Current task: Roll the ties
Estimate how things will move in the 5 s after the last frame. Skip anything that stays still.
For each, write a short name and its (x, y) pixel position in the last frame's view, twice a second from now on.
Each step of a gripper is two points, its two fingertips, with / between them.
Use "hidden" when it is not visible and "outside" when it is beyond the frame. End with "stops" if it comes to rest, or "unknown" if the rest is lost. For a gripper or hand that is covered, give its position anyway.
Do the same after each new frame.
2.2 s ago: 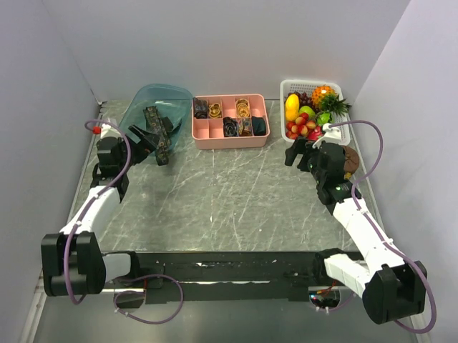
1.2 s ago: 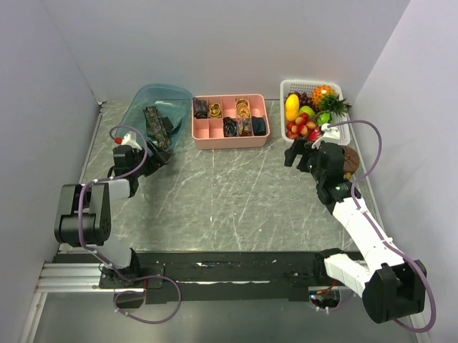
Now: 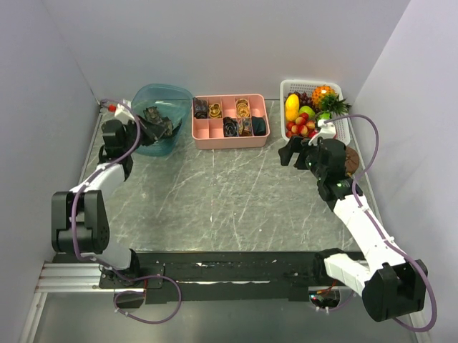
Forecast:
dark patterned tie: (160, 124) (160, 129) (160, 139) (160, 139) (160, 139) (161, 139) stops
robot's left gripper: (166, 127)/(166, 127) (168, 139)/(168, 139) (153, 164)/(169, 153) (151, 163)/(156, 159) (152, 166)/(152, 166) (160, 158)/(160, 158) (161, 159)/(163, 158) (152, 179)/(167, 168) (155, 171)/(169, 162) (166, 164)/(178, 158) (173, 152)/(178, 150)
robot's right gripper: (280, 150)/(302, 151) (258, 155)/(278, 152) (214, 153)/(230, 149) (182, 159)/(194, 156) (185, 151)/(186, 151) (176, 157)/(176, 157) (176, 163)/(177, 163) (188, 164)/(200, 163) (175, 167)/(186, 163) (197, 170)/(208, 169) (200, 163)/(210, 161)

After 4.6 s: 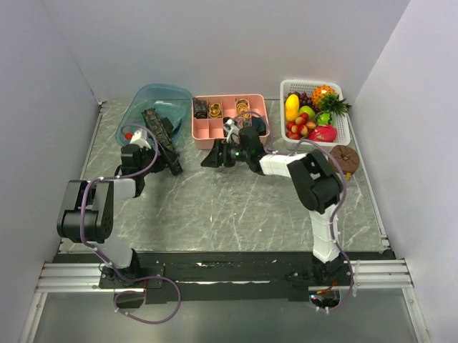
dark patterned tie: (162, 138) (165, 139) (168, 142) (172, 146) (173, 147) (174, 146) (177, 140) (180, 140) stops
robot's left gripper: (166, 159)/(179, 154) (175, 152)/(177, 152) (179, 152)/(179, 152) (184, 149)/(184, 149) (187, 151)/(187, 151) (179, 146)/(189, 144) (169, 153)/(183, 152) (180, 153)/(194, 157) (193, 140)/(206, 146) (198, 135)/(210, 140) (202, 135)/(213, 139)
robot's right gripper: (201, 165)/(211, 164) (201, 163)/(211, 161) (199, 163)/(209, 160) (185, 154)/(193, 148) (182, 159)/(186, 156) (181, 161)/(181, 161) (194, 142)/(194, 142) (208, 121)/(208, 121) (207, 121)/(207, 121) (206, 124)/(206, 124) (206, 125)/(206, 125)

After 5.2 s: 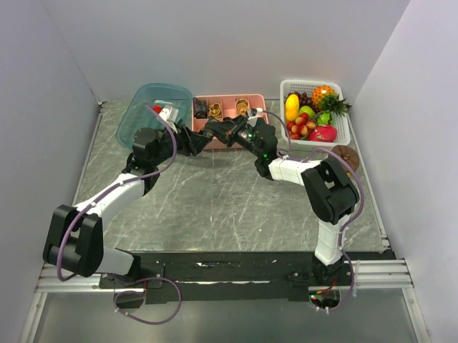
dark patterned tie: (183, 140) (183, 140) (180, 115) (224, 119) (268, 130) (254, 165) (234, 194) (227, 212) (225, 213) (224, 212) (230, 206)
robot's left gripper: (202, 135)/(211, 138) (208, 132)/(208, 132) (204, 71)/(204, 71) (256, 47)/(256, 48) (284, 66)/(284, 66) (249, 104)/(249, 104) (220, 161)/(220, 161) (199, 175)/(199, 175) (194, 178)/(194, 178) (192, 175)/(192, 175) (188, 170)/(188, 170)
robot's right gripper: (206, 125)/(206, 125) (205, 123)/(205, 124) (228, 111)/(227, 122) (277, 118)/(290, 120) (282, 137)/(303, 133) (273, 148)/(294, 135) (271, 156)/(273, 156) (271, 170)/(271, 170) (268, 180)/(268, 180) (270, 190)/(270, 190) (278, 186)/(278, 186)

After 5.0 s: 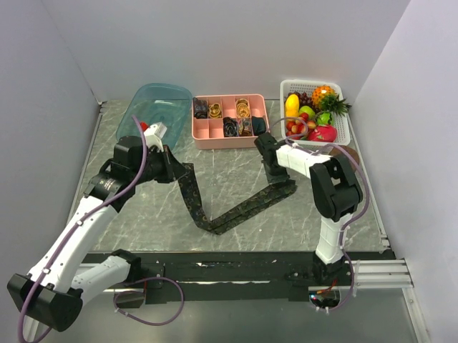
robot's left gripper: (188, 170)/(188, 170) (182, 172)/(182, 172) (172, 172)/(172, 172) (173, 179)/(173, 179) (169, 174)/(169, 174) (166, 174)/(166, 174) (153, 177)/(163, 178) (133, 190)/(155, 187) (131, 178)/(156, 173) (116, 155)/(142, 142) (124, 139)/(150, 128)
robot's right gripper: (280, 186)/(280, 186) (297, 189)/(297, 189) (298, 185)/(298, 185) (287, 185)/(287, 185) (288, 188)/(288, 188) (297, 189)/(297, 189) (283, 179)/(283, 179) (245, 173)/(245, 173) (193, 182)/(212, 172) (168, 197)/(187, 183) (171, 194)/(188, 181)

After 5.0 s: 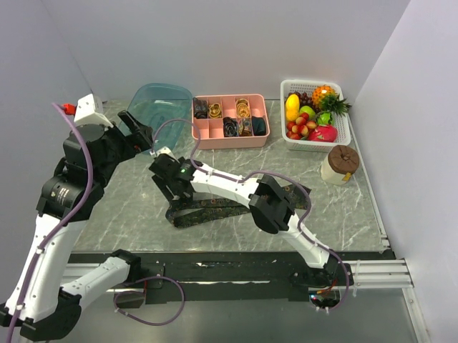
dark patterned tie: (230, 205) (226, 206) (222, 208) (216, 210) (213, 211) (213, 211) (213, 211) (213, 211) (217, 206) (223, 198) (229, 192)
robot's left gripper: (124, 138)/(150, 127) (119, 134)/(146, 123) (114, 124)/(143, 114) (112, 124)/(142, 114) (121, 128)/(149, 120) (158, 167)/(178, 162) (194, 218)/(194, 218) (185, 235)/(185, 235) (180, 222)/(180, 222) (184, 197)/(184, 197) (183, 195)/(186, 195)
robot's right gripper: (172, 193)/(188, 182) (179, 194)/(179, 194) (141, 190)/(141, 190) (127, 225)/(135, 212) (158, 210)/(161, 206) (214, 199)/(214, 199) (226, 192)/(226, 192) (237, 186)/(237, 186) (252, 189)/(252, 189) (259, 188)/(259, 188) (272, 180)/(276, 180)

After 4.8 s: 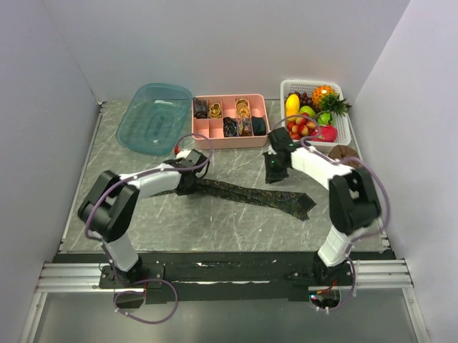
robot's left gripper: (186, 192)/(187, 192) (162, 204)/(168, 201) (140, 194)/(143, 190) (133, 192)/(135, 190) (130, 186)/(131, 185) (139, 185)/(151, 175) (146, 169)/(163, 157) (147, 165)/(165, 153) stops
robot's right gripper: (267, 182)/(270, 182) (283, 195)/(286, 195) (298, 197)/(298, 197) (301, 198)/(301, 198) (301, 191)/(301, 191) (295, 182)/(312, 185) (291, 206)/(308, 210) (295, 211)/(309, 214) (300, 214)/(300, 214) (303, 205)/(303, 205) (303, 203)/(305, 203)

